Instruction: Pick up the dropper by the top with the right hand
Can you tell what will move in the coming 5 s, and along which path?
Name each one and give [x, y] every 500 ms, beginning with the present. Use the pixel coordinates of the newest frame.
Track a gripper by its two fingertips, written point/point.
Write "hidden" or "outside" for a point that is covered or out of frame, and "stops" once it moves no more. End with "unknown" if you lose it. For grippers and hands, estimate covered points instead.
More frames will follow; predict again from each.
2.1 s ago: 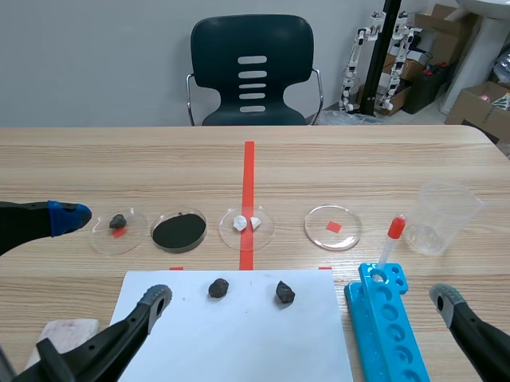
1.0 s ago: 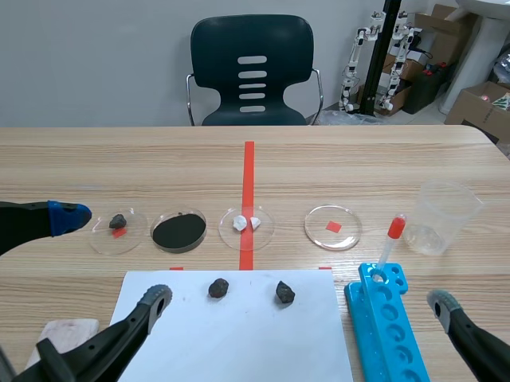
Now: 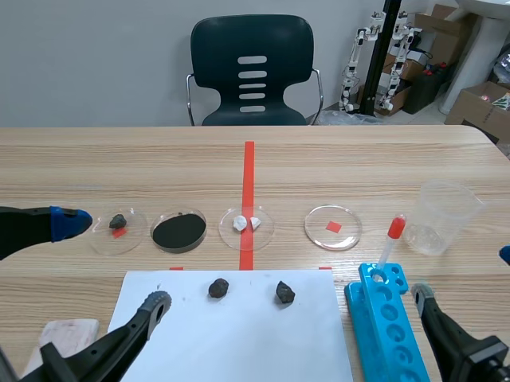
robot's right gripper: [432, 291]/outside [406, 279]/[482, 246] [399, 263]/[474, 225] [397, 241]/[472, 204] [370, 234]/[440, 196] [370, 233]/[437, 197] [376, 242]/[432, 211] [384, 237]/[425, 215] [391, 234]/[418, 219] [394, 232]/[415, 220] [402, 228]/[407, 225]

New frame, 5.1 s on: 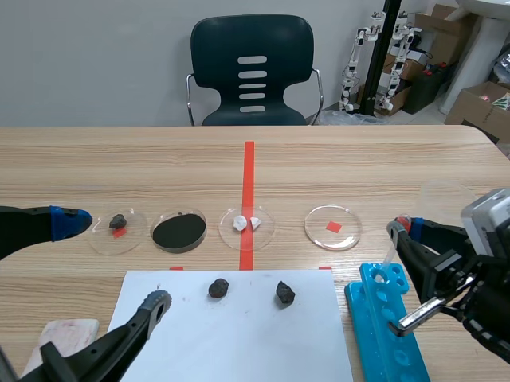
clear plastic dropper with red band: [392, 247] [392, 246] [393, 245] [391, 242] [399, 228] [411, 201] [405, 209] [404, 216] stops
robot's right gripper: [403, 227]/[405, 226] [404, 225]/[406, 223] [405, 224]/[406, 223] [403, 219]/[405, 218] [408, 199]/[410, 198] [435, 162]/[437, 161] [424, 173]/[427, 171] [423, 184]/[425, 183] stops

